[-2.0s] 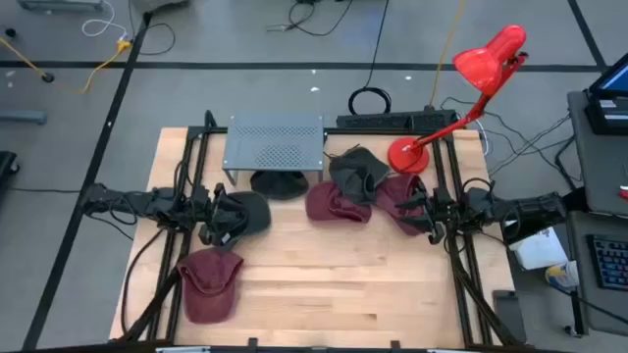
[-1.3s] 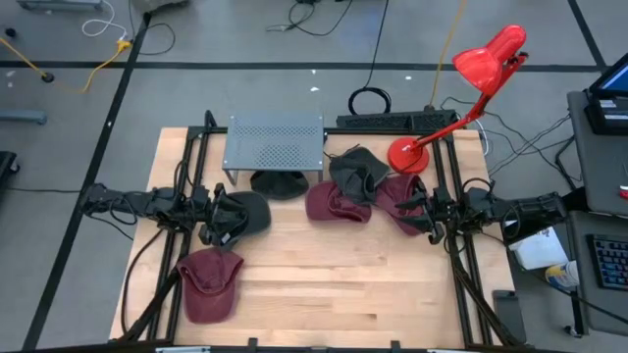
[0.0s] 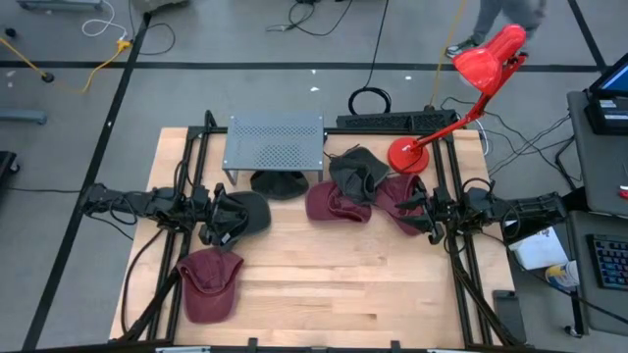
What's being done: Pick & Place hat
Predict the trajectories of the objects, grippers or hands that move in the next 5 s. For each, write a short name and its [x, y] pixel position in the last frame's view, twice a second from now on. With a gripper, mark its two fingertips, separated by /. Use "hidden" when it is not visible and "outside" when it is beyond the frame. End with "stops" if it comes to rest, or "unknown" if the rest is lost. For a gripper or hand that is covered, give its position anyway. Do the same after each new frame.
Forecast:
robot's right gripper: [397, 219]/[394, 208] [397, 219]/[394, 208] [397, 216]/[394, 205] [400, 212]/[395, 203] [399, 213]/[394, 204] [391, 223]/[386, 212] [379, 228]/[380, 215] [371, 231]/[377, 217] [351, 238]/[357, 223] [356, 235]/[361, 223] [395, 235]/[404, 226]

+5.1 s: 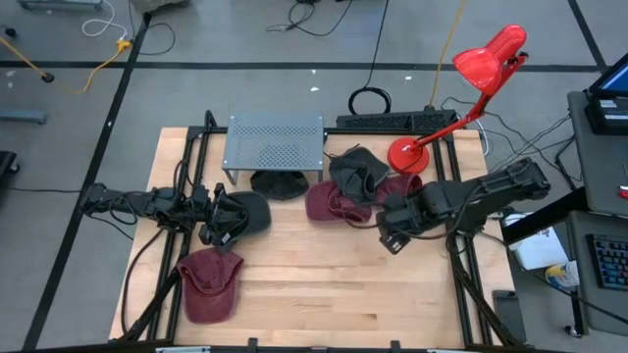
maroon baseball cap: [404, 203] [404, 203] [404, 203] [404, 203] [404, 203] [404, 203] [404, 203] [402, 208] [390, 219] [368, 227] [335, 219]
robot's right gripper: [400, 233]/[410, 224] [401, 224]/[411, 216] [401, 227]/[410, 219] [396, 233]/[404, 224] [400, 229]/[409, 221] [401, 226]/[405, 222] [403, 224]/[404, 224] [404, 228]/[404, 227] [389, 240]/[390, 240] [378, 256]/[378, 255] [349, 246]/[349, 246]

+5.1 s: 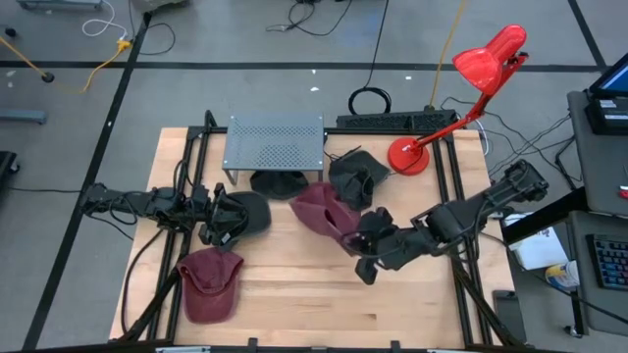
maroon baseball cap: [329, 218] [319, 212] [308, 207] [298, 202] [295, 215] [299, 212] [302, 210] [303, 212] [304, 214] [301, 218] [282, 231]
robot's left gripper: [245, 210]/[241, 223] [245, 210]/[241, 223] [245, 210]/[241, 222] [239, 201]/[235, 215] [248, 187]/[245, 204] [256, 191]/[253, 209] [267, 185]/[266, 204] [271, 193]/[269, 211] [272, 199]/[271, 206] [268, 210]/[267, 214] [258, 222]/[256, 226]
robot's right gripper: [344, 244]/[344, 243] [323, 231]/[323, 230] [318, 222]/[318, 221] [318, 224]/[318, 223] [320, 237]/[320, 237] [330, 232]/[330, 231] [334, 231]/[334, 230] [335, 232]/[335, 231] [335, 232]/[335, 231] [338, 234]/[339, 228] [337, 234]/[339, 222]

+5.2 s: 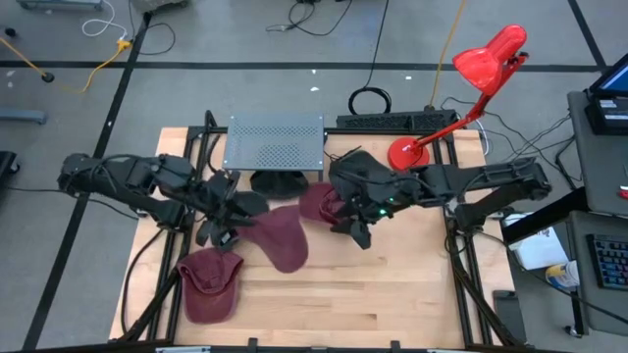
maroon baseball cap: [275, 236] [276, 226] [286, 217] [294, 216] [305, 206] [316, 183] [324, 156] [332, 146] [336, 149] [335, 151] [326, 160]
robot's left gripper: [257, 221]/[255, 225] [261, 205]/[260, 209] [275, 204]/[274, 208] [284, 195]/[283, 199] [283, 181]/[281, 189] [278, 165]/[282, 167] [294, 146]/[298, 139] [318, 158]/[322, 154] [319, 159]/[320, 158] [317, 156]/[317, 156] [308, 151]/[308, 151]
robot's right gripper: [330, 229]/[332, 217] [310, 217]/[312, 205] [307, 211]/[310, 199] [310, 231]/[310, 220] [313, 225]/[313, 224] [334, 188]/[334, 187] [341, 163]/[341, 163] [344, 162]/[344, 162] [348, 168]/[348, 167] [348, 170]/[348, 169] [348, 194]/[349, 186]

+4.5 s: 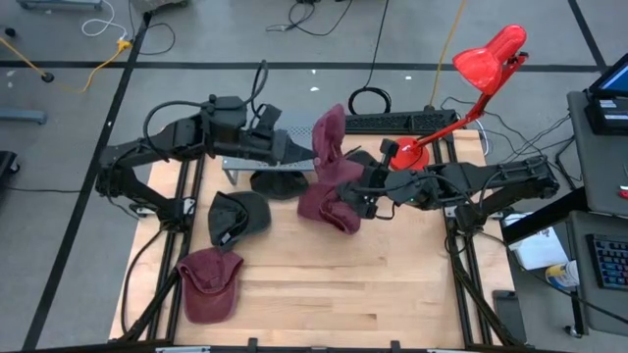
maroon baseball cap: [335, 151] [326, 160] [304, 159] [273, 134] [246, 126] [236, 136] [238, 136] [241, 136] stops
robot's left gripper: [317, 156]/[317, 156] [308, 151]/[308, 151] [287, 139]/[287, 139] [263, 113]/[263, 113] [235, 105]/[235, 105] [241, 115]/[241, 115] [251, 116]/[251, 116] [261, 119]/[261, 119] [268, 120]/[272, 119] [261, 118]/[272, 117] [227, 99]/[239, 102]
robot's right gripper: [348, 170]/[348, 169] [348, 194]/[349, 186] [359, 215]/[359, 202] [359, 215]/[359, 202] [356, 209]/[356, 195] stops

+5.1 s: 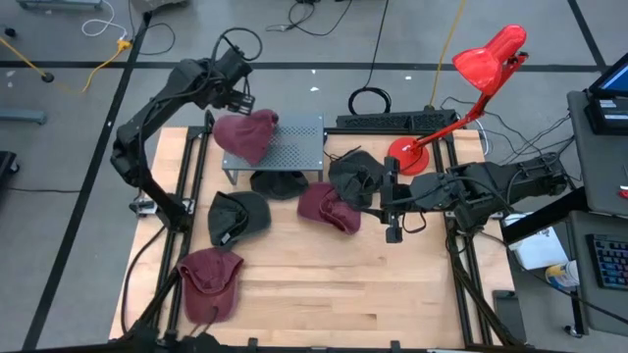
robot's left gripper: [220, 97]/[232, 101] [209, 112]/[217, 116] [206, 116]/[214, 119] [207, 128]/[215, 131] [206, 124]/[215, 126] [225, 117]/[232, 118] [229, 132]/[232, 136] [257, 178]/[257, 187] [288, 214]/[286, 223] [307, 211]/[305, 226] [318, 213]/[316, 228]

